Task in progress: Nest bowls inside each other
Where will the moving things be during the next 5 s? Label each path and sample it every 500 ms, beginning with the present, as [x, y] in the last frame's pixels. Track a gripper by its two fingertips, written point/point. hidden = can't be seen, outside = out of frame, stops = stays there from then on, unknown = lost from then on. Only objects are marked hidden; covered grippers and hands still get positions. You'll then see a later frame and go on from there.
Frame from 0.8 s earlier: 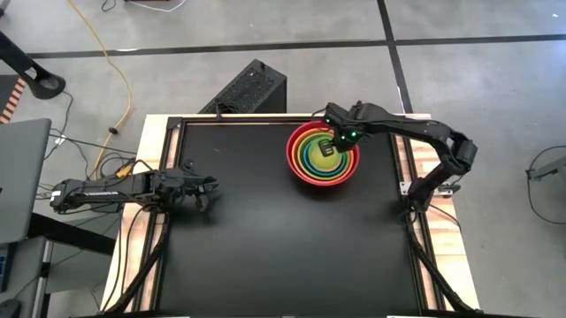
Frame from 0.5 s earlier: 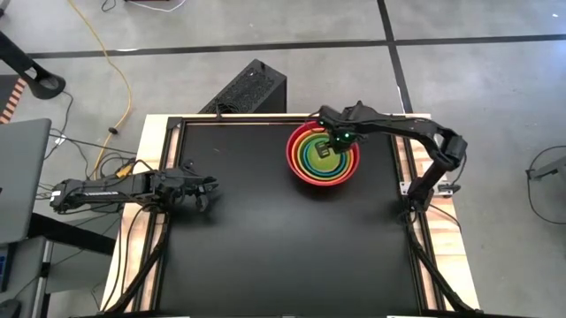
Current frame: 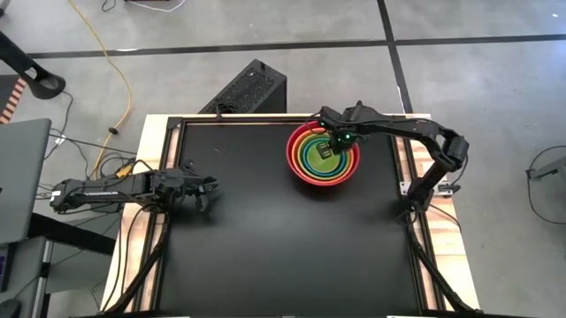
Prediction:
right gripper: [329, 148]/[334, 143] [333, 150]/[338, 145] [310, 194]/[312, 187] [310, 202]/[309, 195] [332, 194]/[332, 188] [341, 193]/[341, 189] [345, 194]/[345, 193] stops

